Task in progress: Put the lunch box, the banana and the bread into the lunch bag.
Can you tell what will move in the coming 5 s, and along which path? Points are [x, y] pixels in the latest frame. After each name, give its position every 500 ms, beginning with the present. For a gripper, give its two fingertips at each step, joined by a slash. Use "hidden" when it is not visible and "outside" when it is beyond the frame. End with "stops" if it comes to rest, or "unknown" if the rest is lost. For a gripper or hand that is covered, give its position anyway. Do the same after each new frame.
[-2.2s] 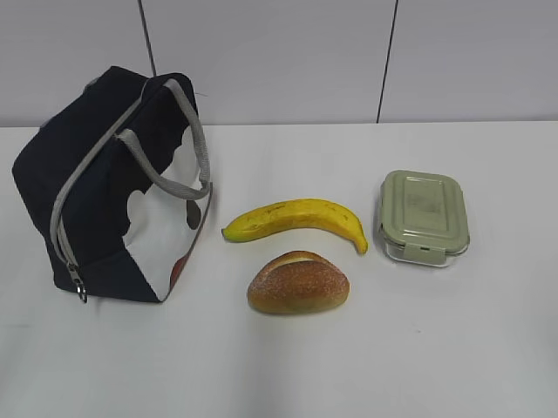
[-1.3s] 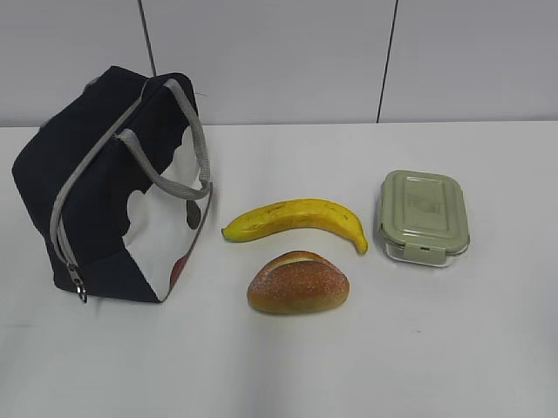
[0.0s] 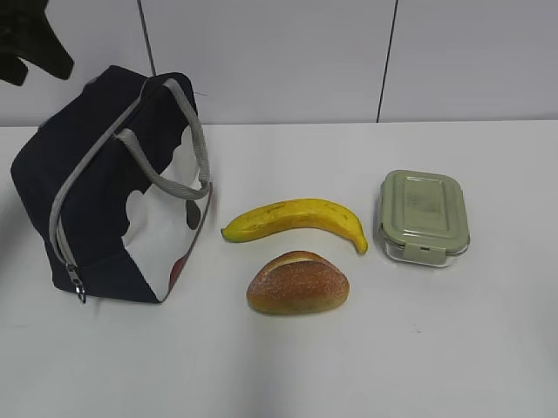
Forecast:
robot's left gripper: [27, 74]/[63, 69] [64, 107]/[90, 104] [88, 118]/[89, 118] [104, 112]/[104, 112] stops
robot's right gripper: outside outside outside outside outside outside outside [503, 181]/[543, 186] [471, 185]/[501, 199] [450, 205]/[474, 223] [440, 210]/[461, 228]

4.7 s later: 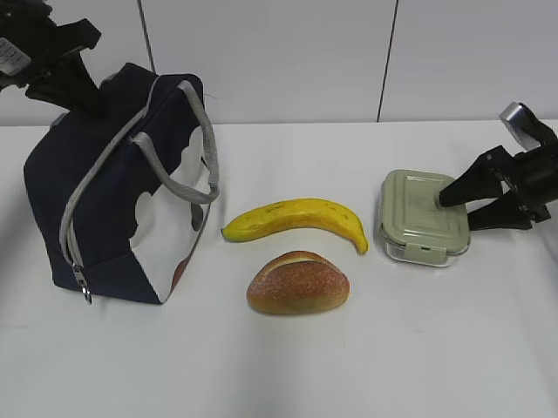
navy and white lunch bag: [120, 184] [120, 184] [122, 183] [126, 182] [134, 178] [145, 173] [151, 171] stops
green-lidded lunch box: [424, 217] [421, 216] [422, 211] [427, 201] [379, 154] [300, 87] [226, 72] [209, 117] [205, 136] [185, 153] [168, 174]
robot's left gripper: [105, 112]/[105, 112] [105, 112]/[105, 112] [105, 112]/[105, 112] [109, 110]/[109, 110] [123, 99]/[123, 99] [133, 89]/[133, 89] [136, 85]/[136, 85] stops
robot's right gripper: [444, 206]/[466, 224] [437, 211]/[453, 227] [435, 207]/[448, 222] [438, 201]/[452, 216] [446, 146]/[461, 163] [352, 62]/[367, 88] [245, 37]/[266, 68] [233, 99]/[255, 121] [223, 119]/[251, 132] [195, 124]/[227, 135] [161, 146]/[192, 160]

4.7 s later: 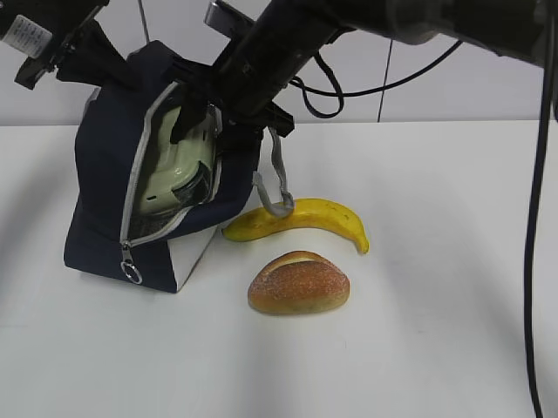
navy and white lunch bag: [158, 170] [154, 173] [151, 175] [150, 174] [150, 174] [149, 174] stops
green-lidded lunch box: [177, 161] [163, 181] [151, 200] [148, 206] [147, 206] [147, 206] stops
yellow banana: [296, 220] [296, 220] [296, 220] [296, 220] [296, 220] [296, 220] [296, 220] [296, 220] [296, 221] [300, 219] [301, 169]
robot's left gripper: [137, 85]/[137, 85] [138, 90]/[138, 90] [133, 96]/[133, 96] [133, 96]/[133, 96] [133, 97]/[133, 97] [133, 97]/[133, 97] [133, 97]/[133, 97] [133, 97]/[133, 97] [132, 98]/[132, 98] stops
robot's right gripper: [180, 137]/[212, 148] [149, 156]/[178, 170] [122, 149]/[163, 172] [179, 100]/[216, 115] [247, 67]/[283, 66] [370, 167]/[396, 145] [356, 201]/[375, 175] [317, 211]/[324, 183] [303, 225]/[310, 196] [305, 226]/[308, 210] [367, 192]/[373, 178]

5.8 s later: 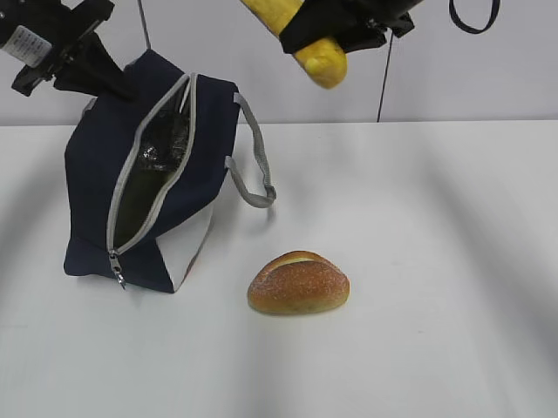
navy and white lunch bag: [150, 173] [156, 171] [156, 171] [157, 171] [158, 169] [162, 169] stops
green-lidded lunch box: [147, 206] [154, 205] [155, 204] [156, 204] [158, 203] [163, 202] stops
yellow banana: [295, 30] [215, 93] [217, 132] [177, 135] [183, 136] [167, 158] [153, 174] stops
robot's right gripper: [290, 51]/[308, 59] [218, 113]/[240, 126] [213, 149]/[235, 163] [170, 138]/[193, 155] [175, 125]/[198, 133] [158, 152]/[191, 159] [162, 146]/[202, 147] [217, 150]/[254, 141] [260, 132]/[299, 117] [326, 255]/[350, 224] [315, 270]/[326, 225]

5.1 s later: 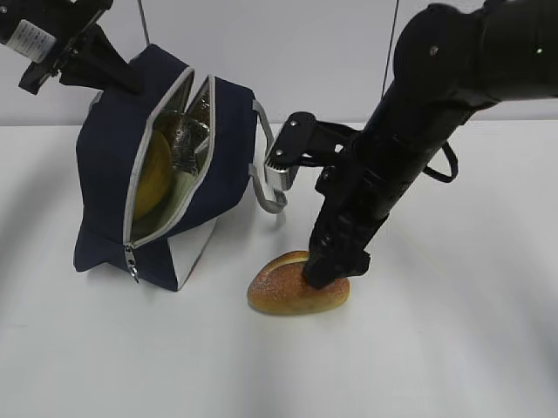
brown bread roll: [298, 283] [296, 283] [297, 287] [284, 240] [235, 147] [200, 134] [194, 151] [180, 168] [172, 198] stops
robot's right gripper: [314, 279]/[321, 230] [301, 304]/[305, 258] [297, 295]/[299, 270] [297, 267]/[300, 246] [247, 137]/[260, 121] [196, 133]/[215, 125] [178, 138]/[207, 132] [164, 126]/[206, 115] [192, 112]/[226, 100] [260, 124]/[288, 125] [238, 150]/[263, 157]

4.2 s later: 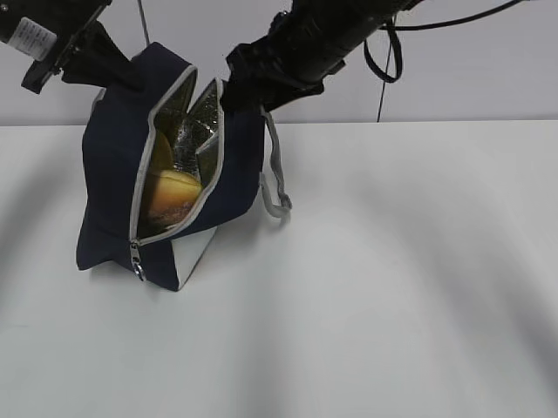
navy and white lunch bag: [170, 168] [170, 168] [169, 168] [195, 159] [220, 151] [246, 142] [248, 148] [248, 159] [244, 164] stops
yellow banana: [154, 174] [154, 174] [154, 174] [185, 166] [215, 157] [246, 148] [250, 151] [250, 162] [245, 165] [240, 163] [241, 167]
brown bread roll: [172, 198] [172, 198] [172, 198] [199, 192] [227, 187] [254, 181] [255, 187] [253, 195] [247, 196] stops
robot's left gripper: [143, 85]/[143, 85] [143, 85]/[143, 85] [143, 86]/[143, 86] [150, 77]/[150, 77] [220, 77]/[220, 77] [228, 70]/[228, 70] [228, 75]/[228, 75] [232, 97]/[232, 97] [224, 110]/[225, 109] [179, 115]/[194, 100] [127, 48]/[144, 29]
robot's right gripper: [232, 111]/[263, 106] [250, 139]/[277, 144] [243, 156]/[252, 159] [242, 126]/[242, 127] [284, 82]/[285, 83] [295, 85]/[295, 85] [295, 95]/[296, 95] [297, 109]/[297, 109] [292, 114]/[293, 114] [278, 100]/[310, 101] [288, 24]/[329, 27]

